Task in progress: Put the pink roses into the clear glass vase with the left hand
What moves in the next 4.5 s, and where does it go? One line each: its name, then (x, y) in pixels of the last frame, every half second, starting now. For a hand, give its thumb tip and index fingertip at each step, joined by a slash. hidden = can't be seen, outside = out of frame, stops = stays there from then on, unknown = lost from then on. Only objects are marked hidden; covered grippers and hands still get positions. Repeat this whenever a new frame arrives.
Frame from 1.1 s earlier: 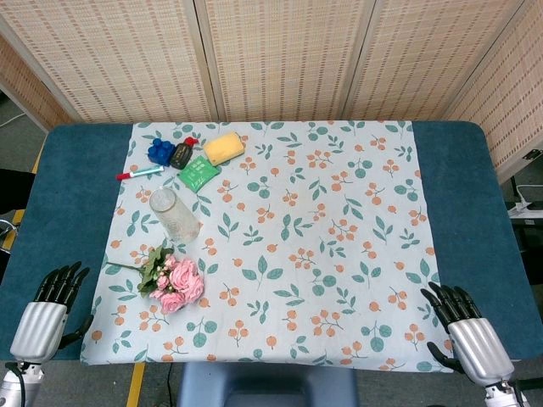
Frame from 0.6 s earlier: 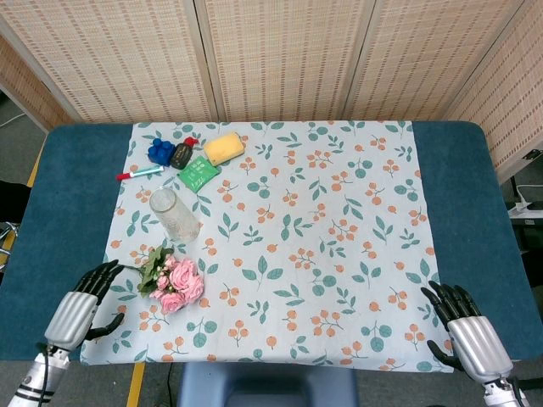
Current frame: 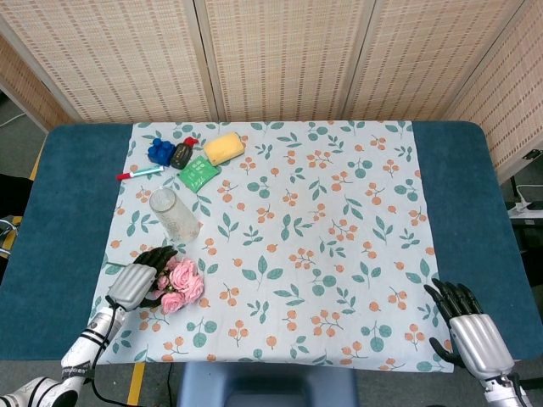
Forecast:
pink rose bouquet: (171, 279) (173, 280) (130, 239) (58, 168) (100, 122) (110, 130) (156, 162) (164, 188) (157, 196) (160, 196)
left robot hand: (161, 302)/(177, 251) (164, 293)/(175, 257) (134, 254)/(138, 228) (86, 194)/(81, 174) (121, 151)/(115, 132) (128, 156)/(125, 137) (164, 186)/(152, 148) (161, 215)/(139, 159) (144, 248)/(124, 196) (133, 269)/(118, 219)

